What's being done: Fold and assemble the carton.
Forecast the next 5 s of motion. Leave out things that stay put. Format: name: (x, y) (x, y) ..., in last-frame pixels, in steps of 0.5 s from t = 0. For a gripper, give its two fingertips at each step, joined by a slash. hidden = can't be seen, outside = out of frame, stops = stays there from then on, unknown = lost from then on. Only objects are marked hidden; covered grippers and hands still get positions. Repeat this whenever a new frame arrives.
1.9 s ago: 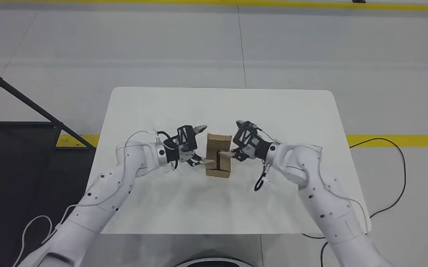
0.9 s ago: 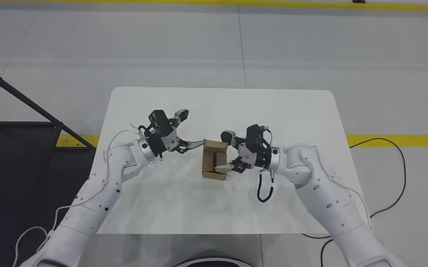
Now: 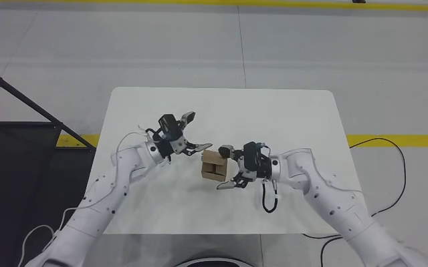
robot's left gripper: (192, 111)/(212, 148) (198, 119)/(214, 158) (198, 126)/(211, 167) (197, 127)/(210, 167) (197, 127)/(210, 167) (198, 128)/(210, 168) (198, 127)/(211, 168) (198, 127)/(211, 167) (216, 138)/(221, 187) (211, 129)/(223, 178) (211, 130)/(222, 178)
robot's right gripper: (218, 190)/(220, 148) (220, 198)/(219, 154) (221, 197)/(219, 153) (217, 190)/(221, 148) (213, 181)/(219, 155) (214, 178)/(222, 151) (215, 182)/(223, 155) (215, 179)/(221, 159) (216, 177)/(222, 158) (220, 179)/(226, 159) (220, 179)/(235, 142)

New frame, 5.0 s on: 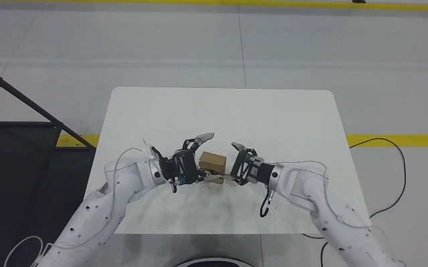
robot's left gripper: (211, 130)/(222, 178) (211, 130)/(222, 178) (211, 130)/(222, 178) (211, 130)/(222, 178) (193, 118)/(211, 161) (178, 113)/(201, 150) (187, 119)/(206, 157) (190, 121)/(207, 160) (192, 122)/(208, 161) stops
robot's right gripper: (220, 179)/(235, 142) (226, 172)/(246, 134) (225, 172)/(245, 134) (216, 180)/(231, 142) (216, 174)/(231, 141) (213, 168)/(221, 150) (211, 172)/(218, 153) (211, 175)/(218, 155) (211, 176)/(217, 157) (210, 183)/(220, 152) (211, 177)/(217, 158)

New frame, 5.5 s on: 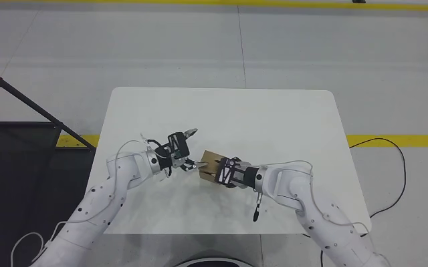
robot's left gripper: (195, 127)/(208, 167) (196, 130)/(208, 170) (197, 133)/(208, 172) (198, 134)/(208, 174) (195, 129)/(208, 169) (176, 118)/(198, 155) (175, 120)/(196, 156) (175, 120)/(196, 156) (175, 120)/(196, 156) (174, 120)/(196, 156) (167, 118)/(191, 153)
robot's right gripper: (212, 176)/(217, 160) (211, 177)/(217, 160) (211, 178)/(218, 159) (214, 174)/(222, 154) (216, 174)/(229, 146) (224, 185)/(237, 147) (219, 186)/(229, 149) (215, 187)/(223, 151) (212, 190)/(217, 153) (210, 184)/(215, 155) (213, 176)/(218, 144)

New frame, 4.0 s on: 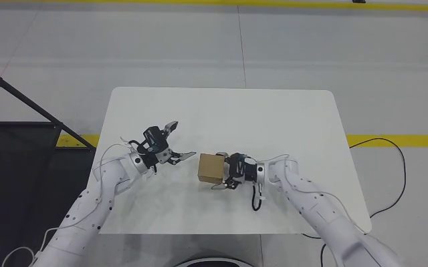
brown cardboard carton: (211, 169) (213, 167) (214, 166) (216, 164) (216, 164) (216, 164) (215, 166) (211, 173) (209, 177) (207, 176) (203, 175)
robot's left gripper: (175, 120)/(196, 156) (174, 120)/(196, 156) (167, 118)/(191, 153) (158, 118)/(183, 151) (156, 118)/(181, 151) (160, 118)/(185, 152) (158, 118)/(183, 151) stops
robot's right gripper: (212, 190)/(217, 153) (210, 184)/(215, 155) (213, 176)/(218, 144) (226, 156)/(233, 120) (224, 180)/(228, 140) (226, 182)/(230, 146) (221, 186)/(224, 150) (220, 200)/(219, 161) (217, 195)/(219, 156) (210, 192)/(212, 153) (204, 193)/(206, 154)

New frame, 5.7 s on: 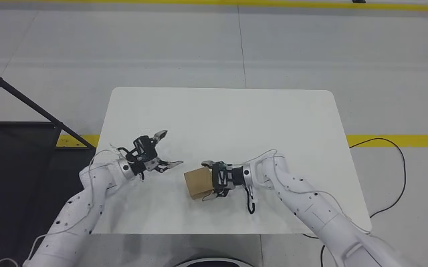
brown cardboard carton: (200, 183) (200, 183) (201, 182) (201, 180) (201, 180) (202, 179) (202, 179) (202, 178) (201, 176) (205, 168) (212, 153)
robot's left gripper: (164, 129)/(183, 165) (168, 145)/(179, 184) (173, 142)/(186, 180) (174, 139)/(189, 176) (174, 138)/(188, 175) (170, 135)/(186, 172) (170, 135)/(186, 172) (170, 135)/(185, 172) (169, 135)/(185, 172) (168, 134)/(184, 171) (166, 133)/(183, 170)
robot's right gripper: (204, 202)/(203, 162) (203, 201)/(203, 161) (204, 203)/(202, 163) (205, 202)/(204, 162) (203, 199)/(203, 163) (204, 197)/(204, 161) (206, 199)/(206, 159) (206, 196)/(207, 159) (205, 192)/(206, 163) (206, 189)/(208, 159) (217, 165)/(221, 135)

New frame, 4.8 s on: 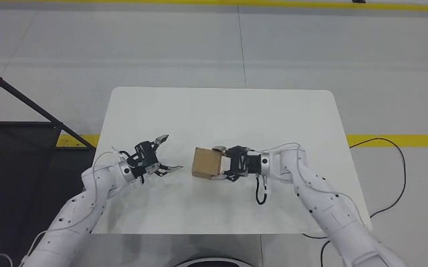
brown cardboard carton: (207, 164) (220, 138) (234, 113) (269, 72) (266, 71) (252, 90) (261, 91) (277, 89) (277, 101) (241, 141) (220, 166)
robot's right gripper: (211, 180)/(214, 148) (225, 155)/(230, 122) (240, 133)/(247, 98) (287, 86)/(295, 52) (276, 98)/(285, 58) (249, 117)/(271, 73) (256, 119)/(281, 77) (281, 113)/(308, 73) (273, 128)/(292, 89) (233, 168)/(238, 137) (225, 180)/(227, 154)

